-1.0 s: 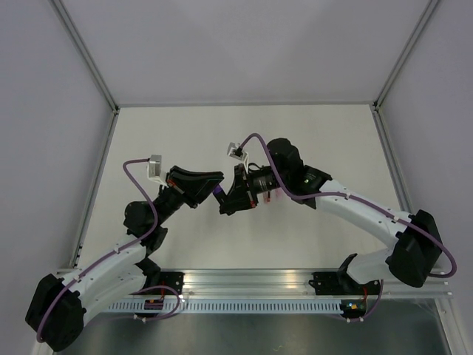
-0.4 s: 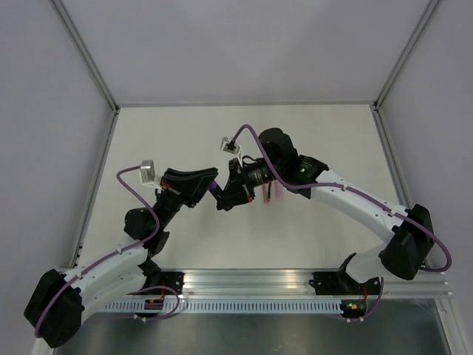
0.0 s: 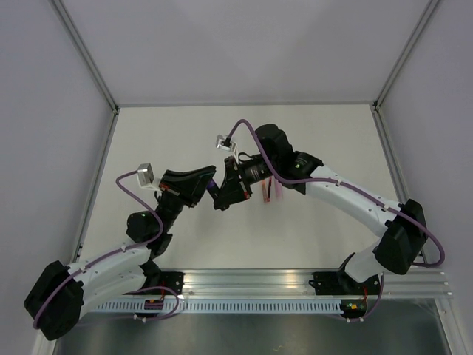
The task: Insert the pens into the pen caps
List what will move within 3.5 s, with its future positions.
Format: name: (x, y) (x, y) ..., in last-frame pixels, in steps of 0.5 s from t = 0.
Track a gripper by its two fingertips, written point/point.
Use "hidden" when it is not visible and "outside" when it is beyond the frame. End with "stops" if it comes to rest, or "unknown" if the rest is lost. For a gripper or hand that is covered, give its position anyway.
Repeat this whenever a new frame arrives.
purple pen cap: (211, 184) (208, 169) hidden hidden hidden (243, 182) stops
black highlighter pen: (217, 196) (217, 181) hidden hidden hidden (253, 192) stops
robot's left gripper: (218, 170)/(218, 171) (220, 174)/(231, 183) (200, 184)/(222, 185) (189, 186)/(213, 185) (187, 185)/(212, 184) (189, 185)/(214, 186) (200, 187)/(223, 192) (201, 186)/(223, 193)
robot's right gripper: (214, 202)/(214, 201) (215, 187)/(215, 186) (234, 175)/(235, 175) (247, 187)/(249, 187) (253, 195)/(257, 195) (250, 185)/(263, 185) (266, 173)/(290, 172) (274, 171)/(297, 170)

